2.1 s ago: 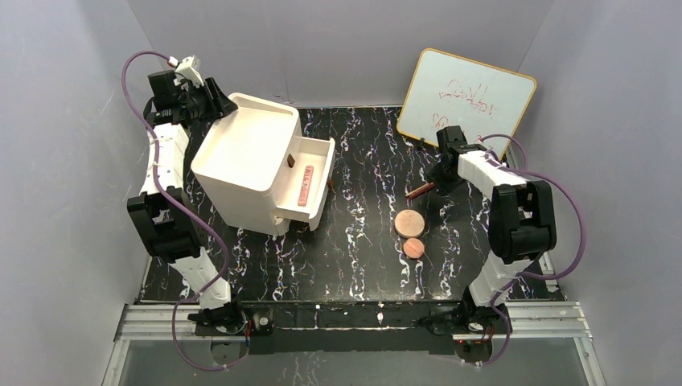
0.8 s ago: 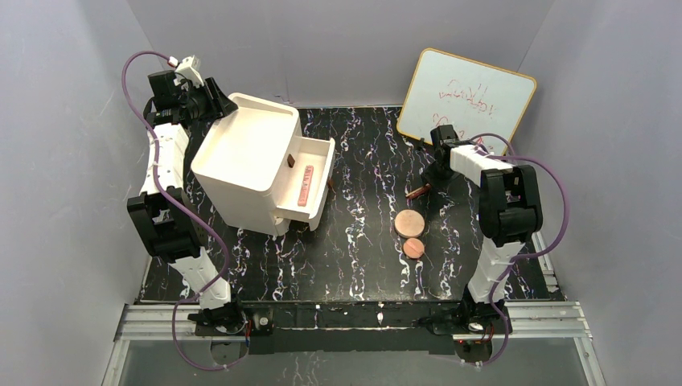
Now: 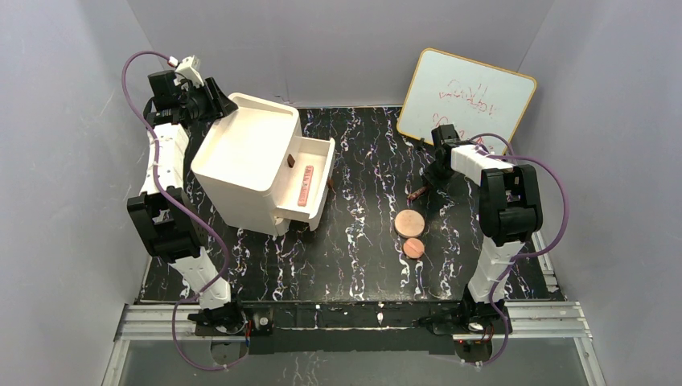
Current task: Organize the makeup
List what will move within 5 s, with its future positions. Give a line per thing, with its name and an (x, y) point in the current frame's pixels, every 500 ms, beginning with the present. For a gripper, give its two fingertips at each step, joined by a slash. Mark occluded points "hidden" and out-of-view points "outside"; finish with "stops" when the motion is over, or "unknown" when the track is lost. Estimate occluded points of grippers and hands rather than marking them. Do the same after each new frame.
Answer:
dark red lip gloss tube: (422, 190) (423, 190) (389, 161) (354, 141) (320, 157) (306, 170) (298, 181) hidden hidden (298, 183) (305, 182)
right gripper: (425, 182)/(432, 190) (428, 180)/(434, 187) (393, 151)/(399, 157) (356, 130)/(363, 135) (319, 144)/(326, 148) (305, 155)/(312, 160) (296, 158)/(315, 167) (350, 122)/(370, 135) (396, 108)/(417, 123) (411, 143)/(432, 160) (418, 172)/(437, 187)

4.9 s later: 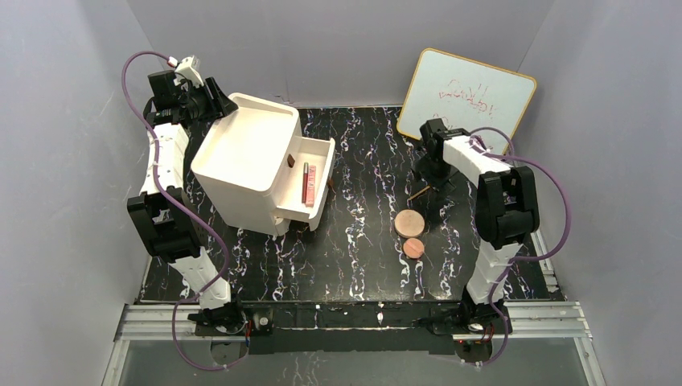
thin gold makeup pencil: (426, 188) (426, 188) (426, 188) (425, 186) (407, 161) (362, 131) (322, 143) (307, 177) (302, 181) (299, 182) (296, 183)
right gripper: (418, 171)/(438, 187) (420, 175)/(436, 189) (422, 179)/(433, 191) (423, 182)/(429, 188) (407, 157)/(412, 162) (363, 128)/(368, 133) (322, 142)/(328, 147) (309, 168)/(315, 172) (301, 179)/(307, 183) (310, 167)/(323, 171) (321, 153)/(339, 157)

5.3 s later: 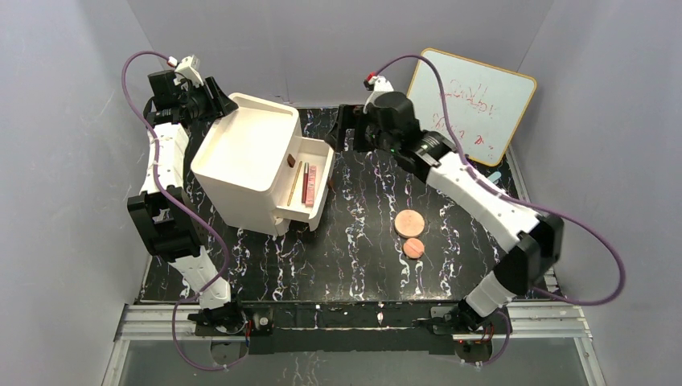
white drawer with brown handle: (304, 181) (304, 181) (302, 181) (289, 180) (279, 178) (268, 176) stops
pink rectangular makeup box: (311, 186) (311, 186) (309, 185) (297, 183) hidden hidden hidden hidden hidden hidden hidden
right gripper: (328, 144)/(351, 148) (335, 199)/(357, 206) (323, 199)/(343, 204) (310, 189)/(328, 193) (298, 195)/(317, 200) (288, 205)/(306, 212) (290, 207)/(305, 214) (292, 202)/(304, 209) (292, 199)/(302, 207) (292, 196)/(302, 205) (291, 193)/(299, 200)

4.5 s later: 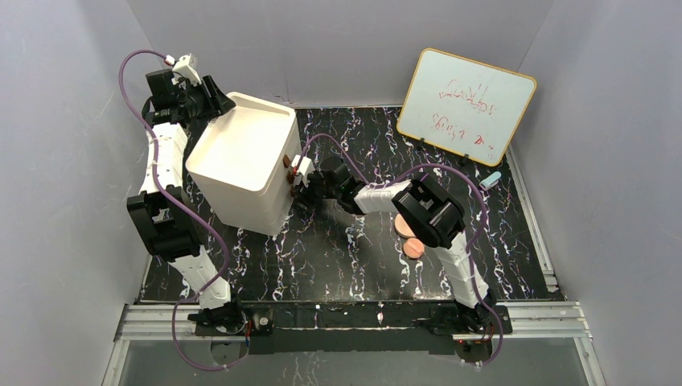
white drawer organizer: (244, 163) (244, 163) (244, 163) (247, 163) (258, 162) (265, 162) (268, 164) (276, 167) (282, 167) stops
white drawer with brown handle: (267, 176) (267, 176) (267, 176) (269, 176) (280, 173) (288, 172) (292, 173) (298, 179) (303, 180) stops
white drawer with brown handle: (270, 188) (270, 188) (270, 188) (281, 190) (309, 190) (326, 188) (331, 192) (335, 197) (340, 199) stops
left gripper: (234, 106)/(226, 112) (234, 106)/(226, 112) (234, 106)/(226, 112) (236, 106)/(227, 113) (244, 108)/(233, 115) (248, 110)/(238, 115) (253, 110)/(243, 116) (262, 112)/(253, 118) (269, 112)/(260, 118) (273, 111)/(264, 117) (275, 110)/(267, 116)
right gripper: (292, 196)/(302, 205) (291, 193)/(299, 200) (291, 190)/(296, 195) (303, 189)/(307, 194) (331, 187)/(335, 192) (348, 185)/(352, 190) (354, 189)/(358, 195) (358, 199)/(362, 204) (364, 201)/(368, 207) (365, 195)/(373, 207) (383, 197)/(397, 201)

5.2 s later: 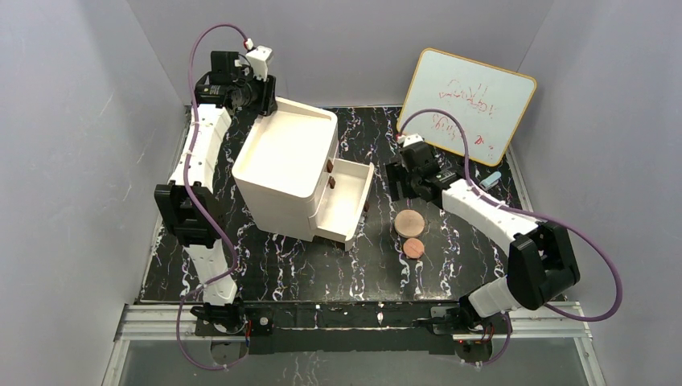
large round peach compact: (409, 223) (409, 223) (409, 223) (409, 223) (408, 217) (393, 192) (359, 173) (342, 191) stops
right gripper: (393, 199)/(409, 198) (418, 207)/(432, 208) (417, 215)/(430, 216) (416, 220)/(428, 221) (416, 216)/(424, 218) (402, 189)/(409, 193) (370, 171)/(376, 176) (354, 184)/(364, 186) (376, 196)/(392, 197) (409, 237)/(423, 242) (414, 248)/(424, 256)

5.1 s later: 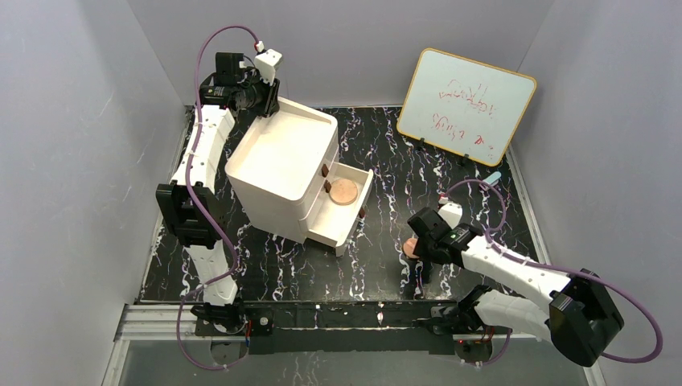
white drawer organizer: (281, 170) (281, 170) (281, 170) (281, 170) (281, 170) (281, 170) (281, 170) (281, 170) (274, 168) (263, 165) (260, 165)
white drawer with brown handle: (303, 184) (303, 184) (303, 184) (303, 184) (303, 184) (303, 184) (303, 184) (303, 184) (294, 182) (278, 179) (271, 179)
white drawer with brown handle: (340, 207) (340, 207) (340, 207) (340, 207) (340, 207) (340, 207) (340, 207) (331, 204) (315, 200) (289, 193) (274, 190)
small round coral puff: (413, 247) (413, 242) (406, 223) (369, 192) (338, 218) (335, 220) (337, 217) (330, 213) (317, 208) hidden hidden
left gripper: (278, 111)/(269, 116) (278, 111)/(269, 116) (278, 111)/(269, 116) (278, 111)/(269, 116) (278, 111)/(269, 116) (278, 111)/(269, 116) (278, 111)/(268, 116) (277, 111)/(268, 117) (269, 110)/(260, 116) (257, 110)/(248, 114) (255, 110)/(246, 114)
right gripper: (415, 250)/(423, 259) (413, 245)/(420, 253) (407, 228)/(413, 235) (371, 196)/(376, 204) (332, 218)/(345, 221) (343, 223)/(358, 231) (358, 228)/(377, 243) (342, 222)/(360, 237) (322, 215)/(340, 230) (297, 216)/(313, 229) (282, 223)/(297, 234)

